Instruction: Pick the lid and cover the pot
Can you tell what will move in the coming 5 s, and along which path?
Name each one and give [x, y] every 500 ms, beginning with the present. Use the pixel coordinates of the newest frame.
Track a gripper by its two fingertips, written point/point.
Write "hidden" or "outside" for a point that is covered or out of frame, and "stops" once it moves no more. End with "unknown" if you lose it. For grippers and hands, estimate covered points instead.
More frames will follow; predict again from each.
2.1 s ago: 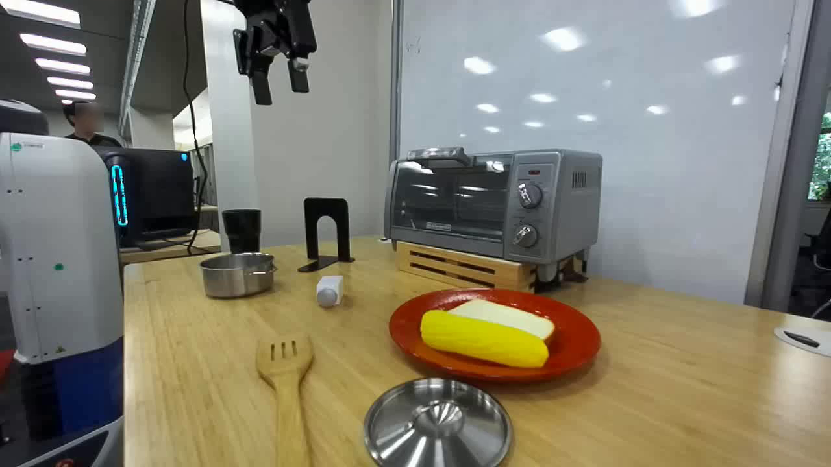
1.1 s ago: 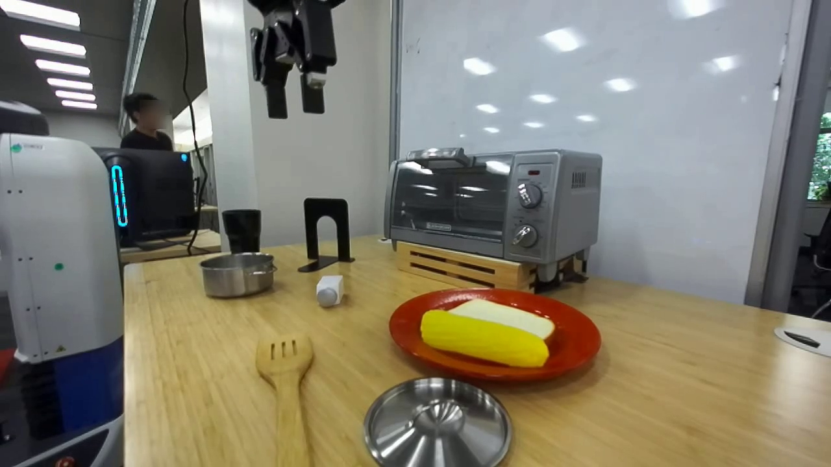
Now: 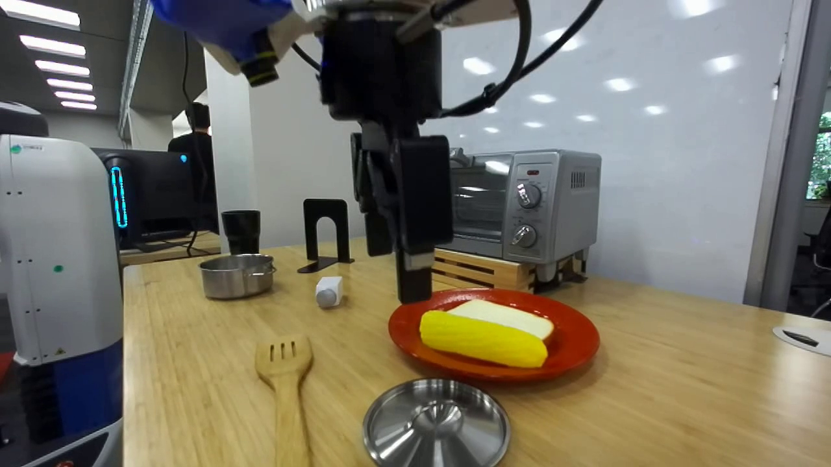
round steel lid: [438, 424] [438, 424] [438, 424] [438, 424] [438, 424] [438, 424] [438, 424] [440, 426] [447, 433] [441, 413] [415, 373]
gripper: [417, 296]/[381, 256] [466, 339]/[420, 297] [463, 376]/[416, 331] [450, 391]/[403, 346] [429, 416]/[385, 364] [436, 427]/[390, 371] [458, 431]/[407, 377] [472, 450]/[419, 394] [462, 438]/[433, 408] [448, 422]/[445, 419] [411, 372]/[409, 371]

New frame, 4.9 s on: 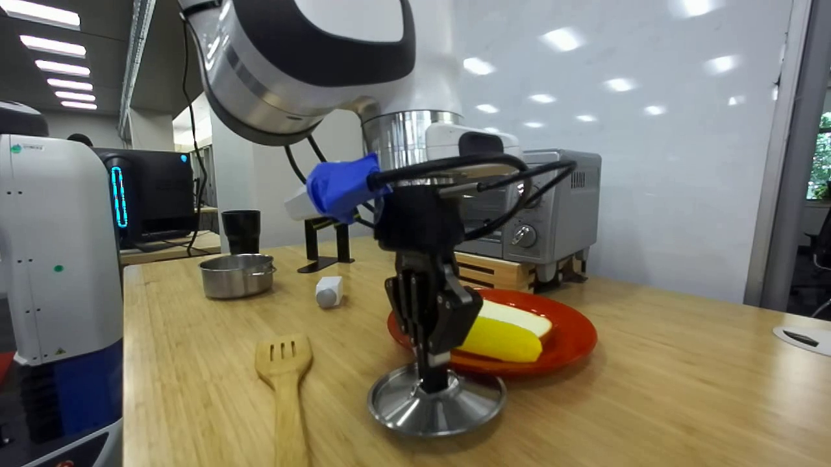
round steel lid: [436, 398] [358, 304] [279, 209] [238, 155] [270, 179] [273, 198] [265, 214] [257, 230] [250, 240] [244, 249] [240, 248]
red plate: [492, 331] [481, 329] [471, 327] [464, 326] stops
yellow corn cob: [479, 335] [458, 331] [437, 327] [423, 324] stops
slice of white bread: [497, 322] [487, 322] [476, 323] [469, 323] stops
gripper: [438, 391]/[436, 389] [282, 297]/[281, 297] [213, 166]/[211, 167] [253, 154]/[251, 155] [281, 183]/[279, 184] [283, 182]/[281, 183] [278, 192]/[276, 193] [263, 225]/[261, 225] [254, 244]/[252, 244] [247, 252]/[245, 252] [244, 245]/[243, 245]

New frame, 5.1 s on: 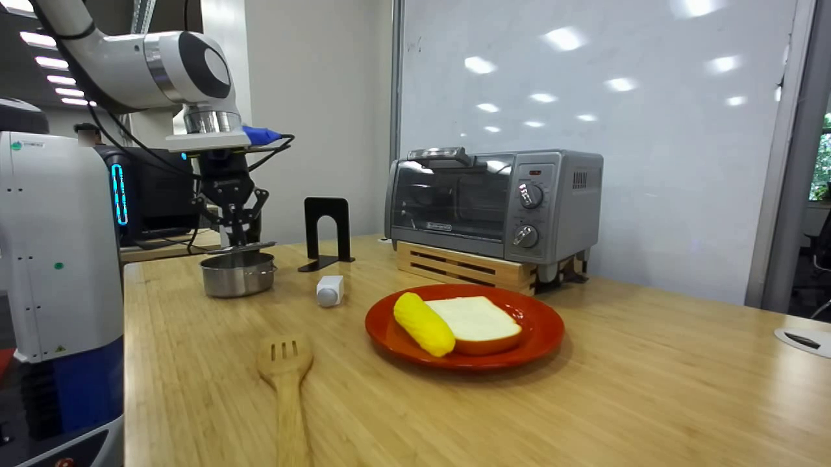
gripper: [244, 244]/[242, 245] [237, 246]/[235, 247] [240, 252]/[238, 252] [240, 256]/[238, 256] [240, 256]/[237, 257] [238, 256]/[236, 256] [242, 255]/[239, 255] [241, 255]/[239, 256] [238, 255]/[237, 256] [239, 255]/[237, 256] [251, 251]/[223, 256]

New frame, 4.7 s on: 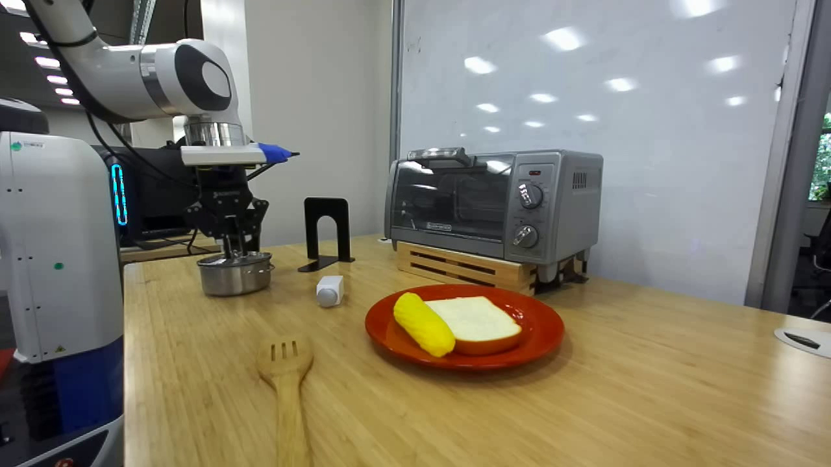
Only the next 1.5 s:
gripper: [244, 254]/[231, 257] [256, 247]/[216, 255] [256, 210]/[201, 215] [287, 129]/[233, 134]

